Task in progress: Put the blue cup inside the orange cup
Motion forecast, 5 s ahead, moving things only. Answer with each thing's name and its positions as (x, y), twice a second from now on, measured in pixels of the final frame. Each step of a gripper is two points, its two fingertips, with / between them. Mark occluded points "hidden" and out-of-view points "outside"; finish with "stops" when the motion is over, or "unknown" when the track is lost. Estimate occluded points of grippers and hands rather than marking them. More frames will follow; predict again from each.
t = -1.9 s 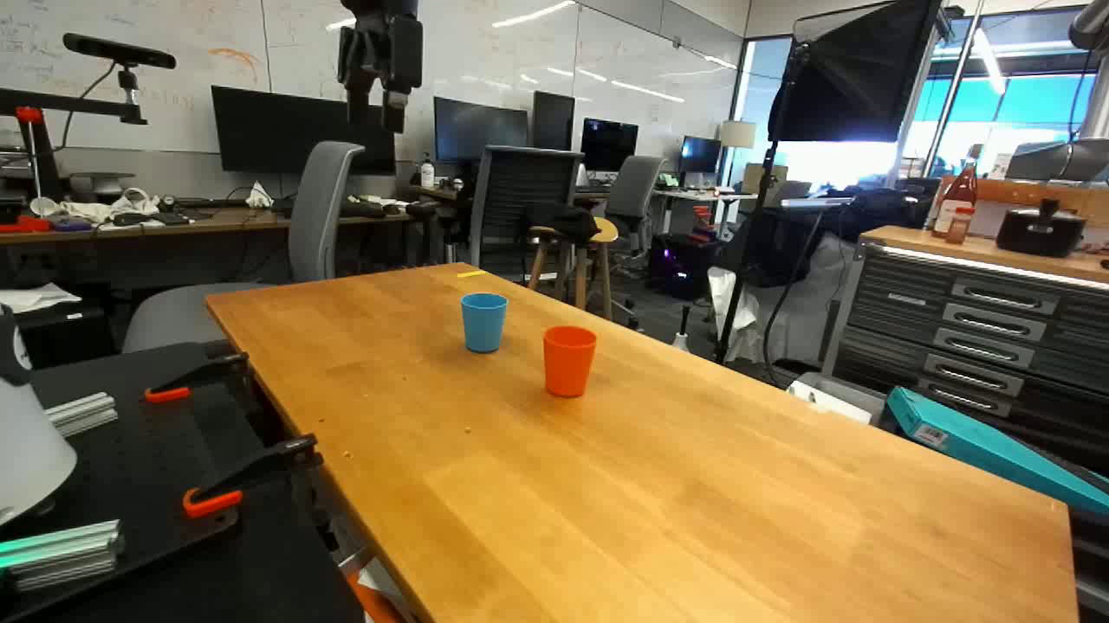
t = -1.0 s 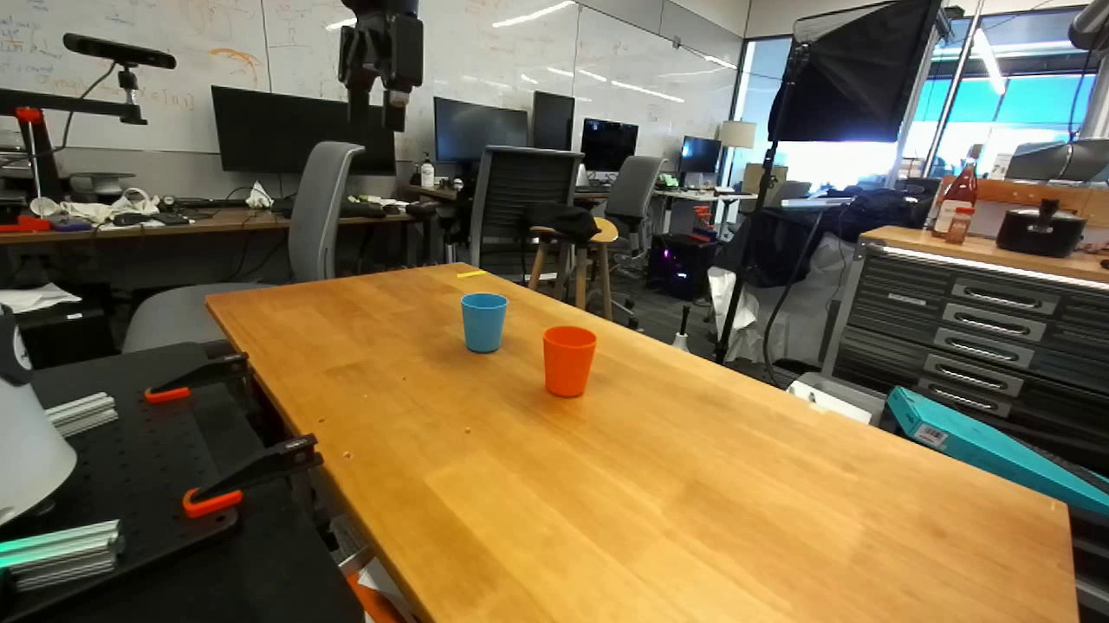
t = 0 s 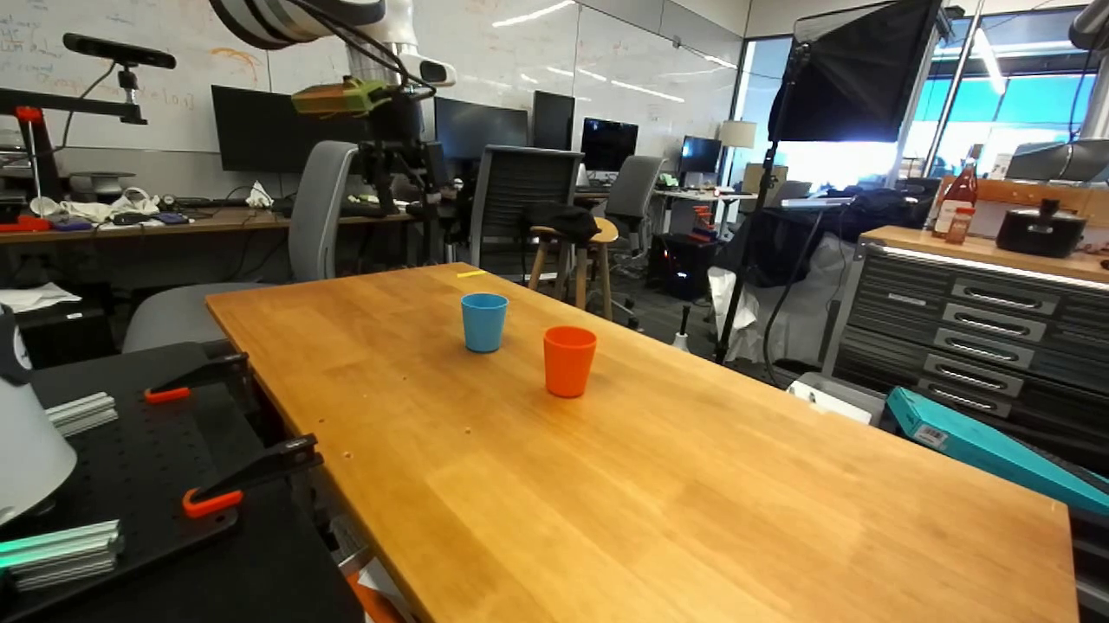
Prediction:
blue cup: (483, 322) (483, 322) (483, 322) (490, 319) (495, 323) (491, 324) (485, 324) (489, 316) (536, 278) (579, 253) (590, 282)
gripper: (431, 219)/(391, 215) (465, 259)/(424, 256) (470, 300)/(432, 295) (469, 289)/(436, 283) (487, 293)/(456, 286) (494, 308)/(464, 302) (473, 338)/(461, 335) (474, 327)/(473, 327) (518, 275)/(516, 275) (574, 268)/(572, 268) (589, 303)/(587, 303)

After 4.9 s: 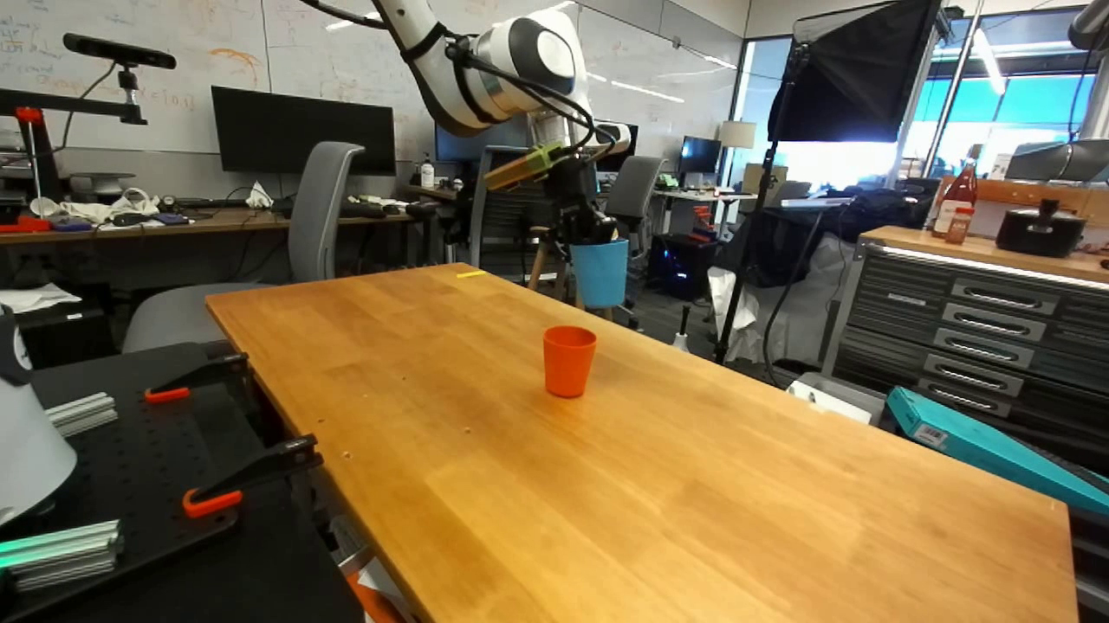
blue cup: (600, 273) (565, 306) (547, 299) (530, 290) (538, 265) (548, 240) (557, 219) (560, 230) (568, 252) (565, 284) (566, 306)
gripper: (590, 292)/(588, 292) (556, 323)/(554, 323) (517, 315)/(515, 315) (517, 307)/(515, 307) (530, 272)/(528, 272) (549, 235)/(547, 235) (547, 238)/(545, 238) (550, 248)/(548, 249) (558, 271)/(556, 271) (554, 302)/(552, 302) (553, 319)/(551, 319)

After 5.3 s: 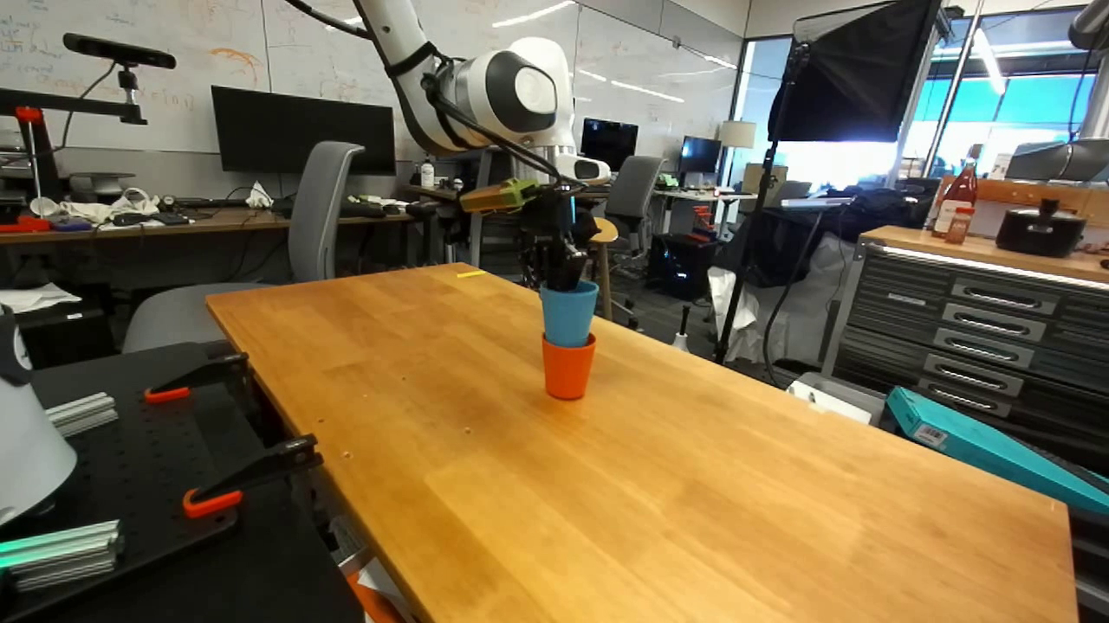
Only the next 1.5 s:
blue cup: (568, 315) (570, 347) stops
gripper: (558, 320)/(553, 319) (576, 309)/(549, 303) (572, 273)/(537, 265) (582, 241)/(545, 237)

